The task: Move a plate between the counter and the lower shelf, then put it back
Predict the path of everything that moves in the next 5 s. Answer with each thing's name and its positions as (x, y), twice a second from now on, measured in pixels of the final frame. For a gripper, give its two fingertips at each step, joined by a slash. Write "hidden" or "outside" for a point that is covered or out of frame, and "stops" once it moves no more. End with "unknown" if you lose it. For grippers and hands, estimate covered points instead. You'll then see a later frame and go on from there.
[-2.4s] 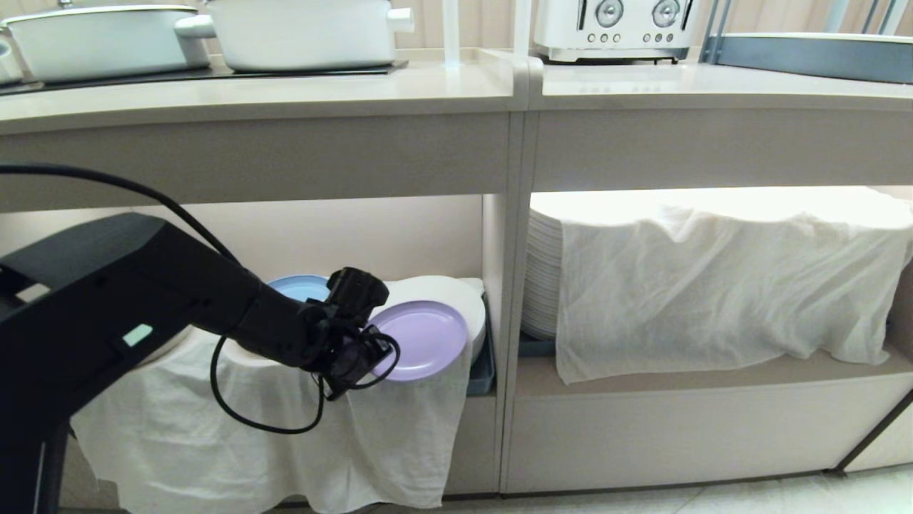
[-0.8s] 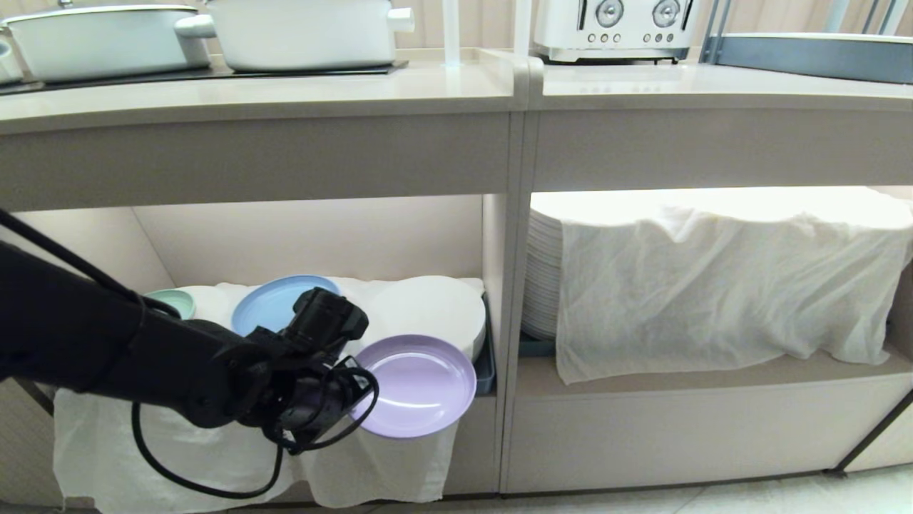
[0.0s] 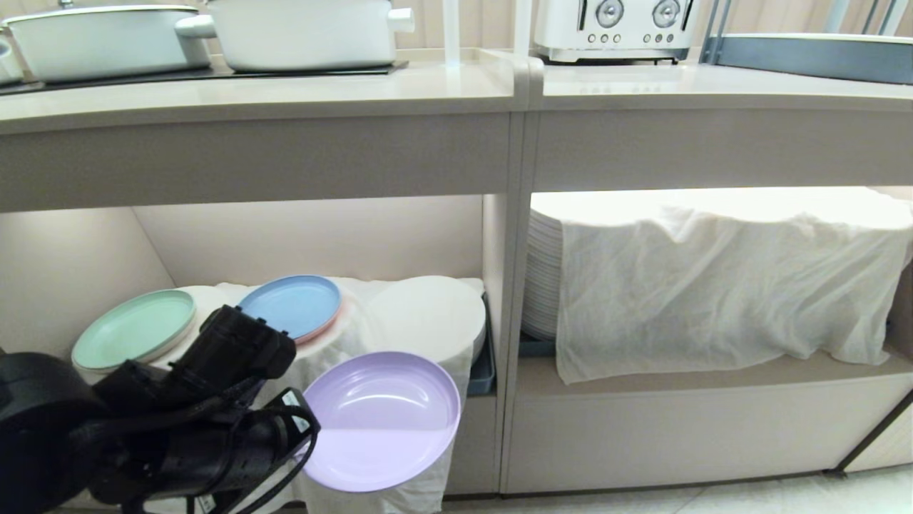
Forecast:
purple plate: (377, 421) (338, 474) (328, 479) (331, 469) (339, 455) stops
robot's left gripper: (302, 450)/(305, 446) outside outside outside/(241, 513) (248, 498)/(253, 495) stops

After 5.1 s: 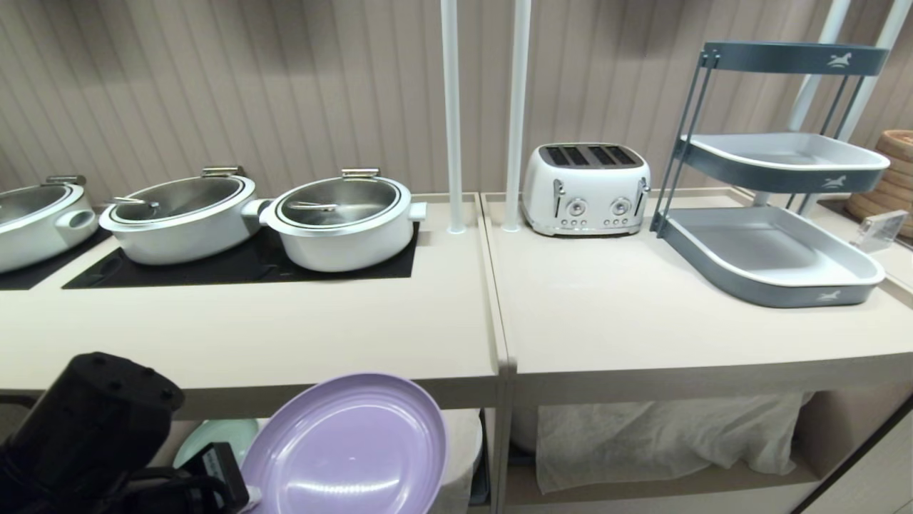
purple plate: (344, 454) (345, 454) (345, 451) (342, 447) (338, 444) (334, 445) (334, 449) (330, 453) stops
robot's left gripper: (251, 500)/(255, 496) (252, 499)/(256, 496) (252, 498)/(256, 494) (251, 490)/(255, 487) (246, 492)/(250, 488) (242, 493)/(246, 490) (241, 494)/(245, 490) (238, 502)/(242, 498) stops

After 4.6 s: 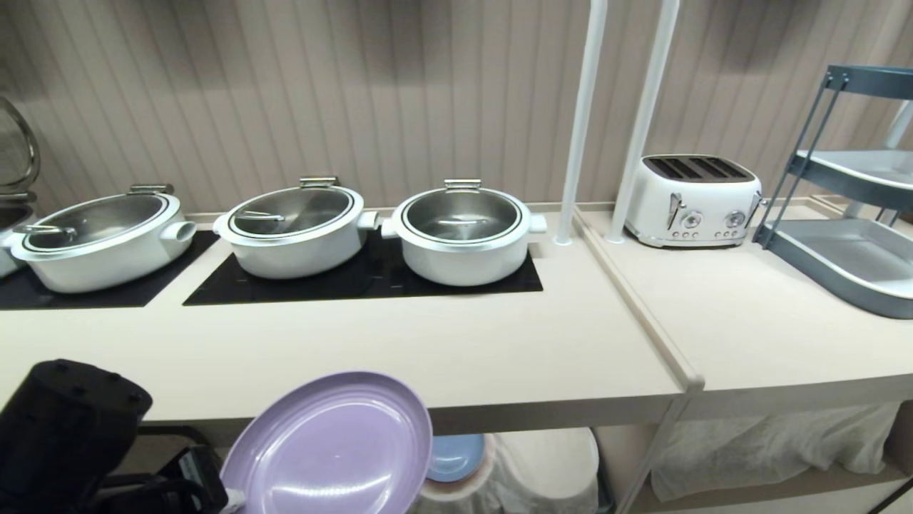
purple plate: (325, 454) (325, 453) (324, 452) (322, 451) (320, 452) (324, 430) (333, 391) (341, 353) (354, 347) (369, 349) (384, 349)
robot's left gripper: (234, 503)/(238, 499) (232, 502)/(236, 498) (232, 502)/(236, 498) (233, 503)/(237, 499) (229, 505)/(233, 501) (229, 494)/(234, 490) (240, 437)/(244, 434) (277, 380)/(280, 378) (303, 367)/(305, 365) (320, 371)/(322, 369) (338, 372)/(340, 369)

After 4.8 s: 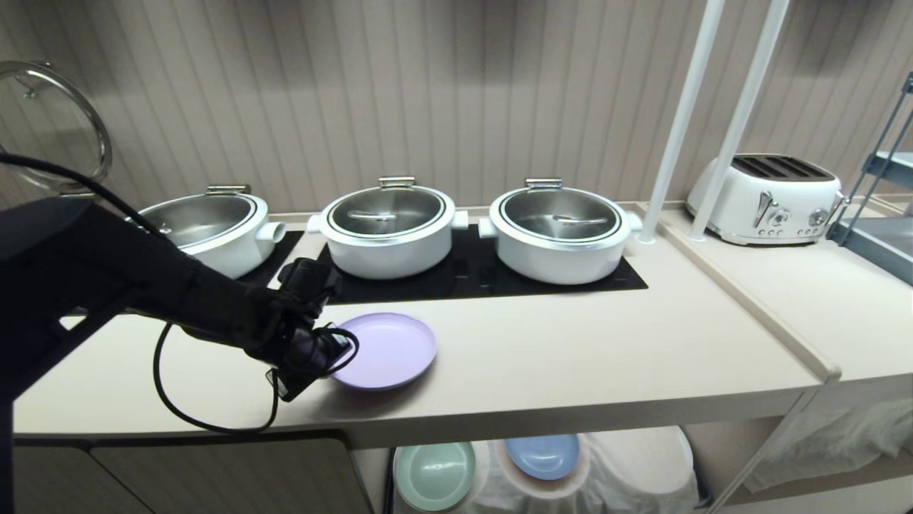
purple plate: (378, 350) (393, 348) (407, 347) stops
robot's left gripper: (329, 373)/(331, 371) (348, 374)/(350, 372) (357, 369)/(360, 367) (358, 373)/(360, 371) (346, 383)/(370, 361) (336, 382)/(376, 347) (323, 380)/(371, 339) (302, 385)/(355, 341) (307, 361)/(328, 345) (308, 340)/(310, 339) (291, 353)/(293, 351)

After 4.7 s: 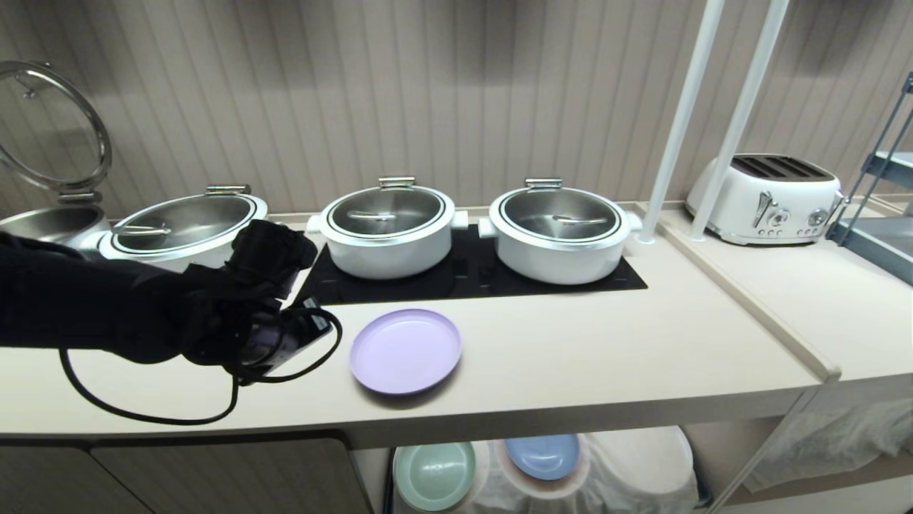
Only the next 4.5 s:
robot's left gripper: (303, 343)/(305, 342) (286, 348)/(288, 347) (247, 367)/(250, 366) (195, 389)/(197, 387) (156, 421)/(159, 420) (117, 468)/(120, 468) outside outside stops

